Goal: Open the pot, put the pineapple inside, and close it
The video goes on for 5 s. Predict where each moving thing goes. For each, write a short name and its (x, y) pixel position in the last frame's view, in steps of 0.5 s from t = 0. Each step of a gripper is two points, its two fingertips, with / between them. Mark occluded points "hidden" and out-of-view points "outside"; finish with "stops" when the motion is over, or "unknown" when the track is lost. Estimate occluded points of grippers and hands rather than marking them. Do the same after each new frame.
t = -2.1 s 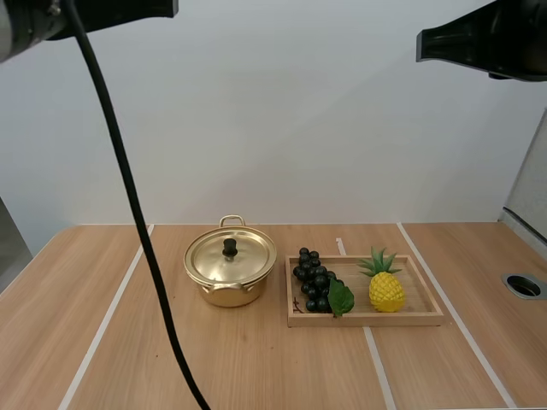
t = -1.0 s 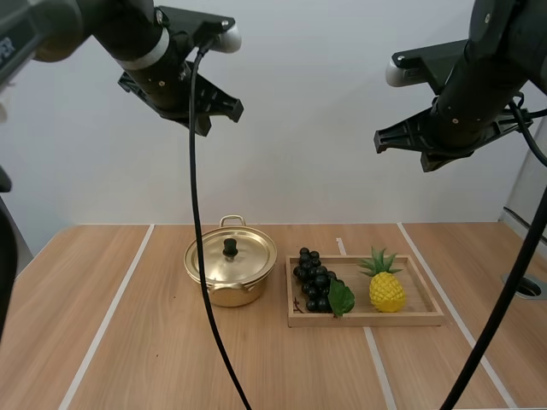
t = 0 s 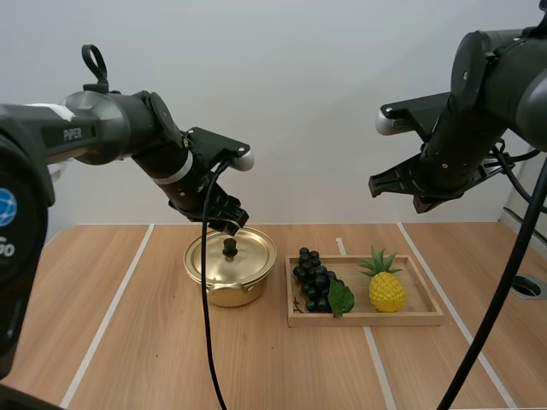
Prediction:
gold pot lid with black knob: (231, 255) (231, 255) (231, 255) (231, 255) (231, 255) (231, 253) (230, 149) (218, 63) (218, 75) (220, 81) (220, 83)
robot's left gripper: (208, 216)/(237, 231) (213, 237)/(240, 251) (219, 239)/(245, 252) (224, 238)/(249, 251) (229, 245)/(246, 253) (233, 243)/(243, 248) (228, 121)/(241, 129) (209, 36)/(227, 49) (213, 50)/(230, 64) (215, 58)/(231, 71) (215, 59)/(231, 72)
robot's right gripper: (421, 204)/(421, 204) (421, 203)/(421, 203) (419, 201)/(419, 201) (417, 201)/(417, 201) (416, 201)/(416, 201) (414, 199)/(414, 199) (407, 206)/(407, 206) (381, 253)/(414, 249) (380, 251)/(423, 248) (371, 262)/(414, 262) (368, 290)/(409, 290)

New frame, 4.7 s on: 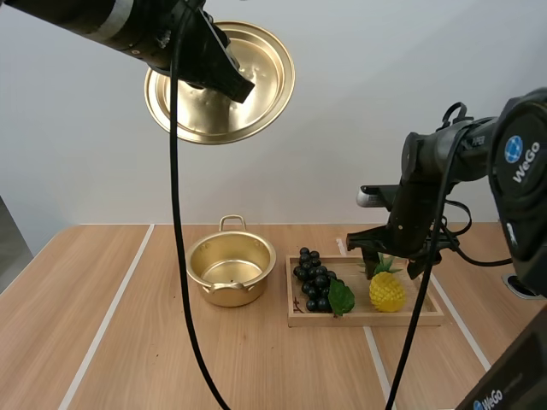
gold pot lid with black knob: (220, 82) (220, 84) (220, 85) (220, 86) (208, 58) (182, 0) hidden hidden hidden hidden hidden
yellow toy pineapple: (385, 284) (385, 284) (386, 284) (388, 283) (394, 270) (394, 239) (357, 150) (276, 101) (240, 151) (244, 238) (243, 250)
robot's left gripper: (215, 58)/(231, 71) (215, 59)/(231, 72) (215, 59)/(231, 72) (216, 63)/(232, 76) (215, 59)/(231, 72) outside outside outside outside outside outside
robot's right gripper: (369, 275)/(411, 275) (368, 296)/(409, 296) (367, 306)/(407, 306) (373, 305)/(408, 303) (375, 302)/(409, 299) (379, 262)/(412, 258) (342, 180)/(373, 175) (252, 103)/(286, 98) (216, 173)/(246, 167) (233, 260)/(260, 251) (231, 274)/(258, 265)

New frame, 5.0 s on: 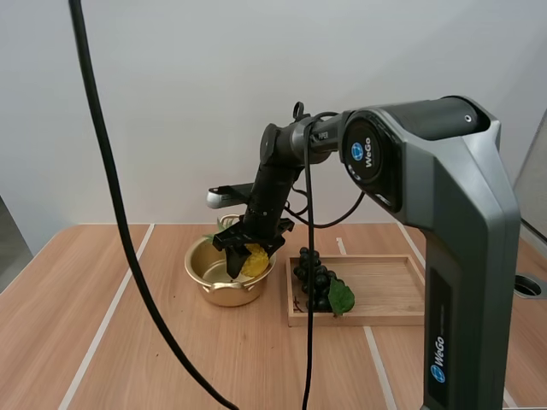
gold pot lid with black knob: hidden hidden hidden hidden hidden hidden hidden hidden hidden (208, 197) (215, 218)
yellow toy pineapple: (243, 250) (238, 254) (235, 256) (235, 262) (234, 267) stops
robot's left gripper: outside outside outside outside outside outside outside outside (190, 33)/(206, 42) (208, 165)/(220, 171) (216, 208)/(228, 214)
robot's right gripper: (231, 274)/(258, 265) (226, 278)/(252, 271) (225, 277)/(251, 269) (223, 278)/(252, 269) (223, 277)/(252, 266) (212, 233)/(241, 222) (243, 164)/(265, 155) (360, 78)/(360, 78) (395, 114)/(395, 114) (398, 167)/(398, 167) (395, 184)/(395, 184)

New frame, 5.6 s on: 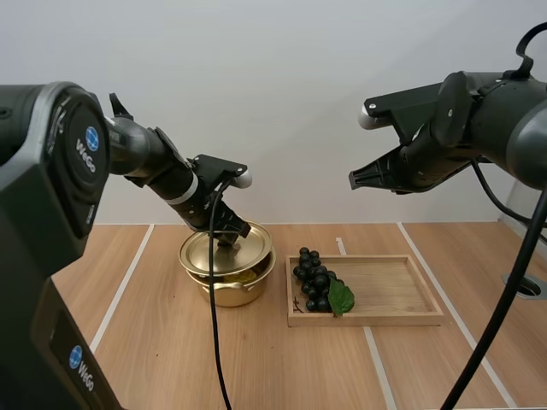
robot's left gripper: (226, 237)/(237, 241) (230, 243)/(240, 247) (230, 244)/(241, 248) (224, 238)/(248, 248) (225, 160)/(239, 168) (207, 72)/(207, 72) outside (75, 51)/(75, 51) (82, 125)/(82, 125) (157, 261)/(157, 261) (162, 291)/(162, 291)
robot's right gripper: (395, 183)/(396, 183) (396, 182)/(396, 182) (396, 182)/(396, 182) (395, 190)/(395, 190) (393, 190)/(393, 190) (402, 164)/(402, 164) (474, 98)/(475, 98) (543, 41)/(543, 41) (462, 106)/(462, 106) (409, 257)/(409, 257) (398, 305)/(398, 305)

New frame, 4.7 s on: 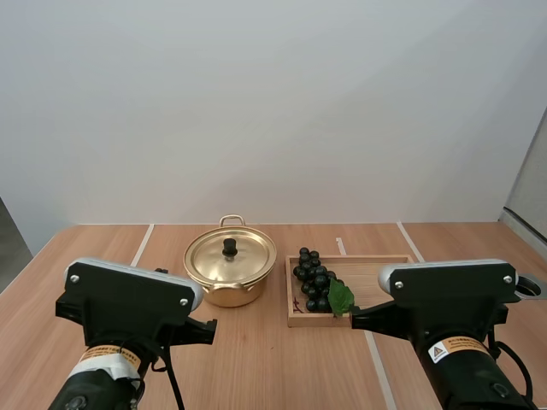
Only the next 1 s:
robot's left gripper: (161, 276)/(161, 276) (162, 293)/(162, 293) (162, 293)/(162, 293)
robot's right gripper: (405, 276)/(405, 276) (398, 306)/(398, 306) (398, 306)/(398, 306)

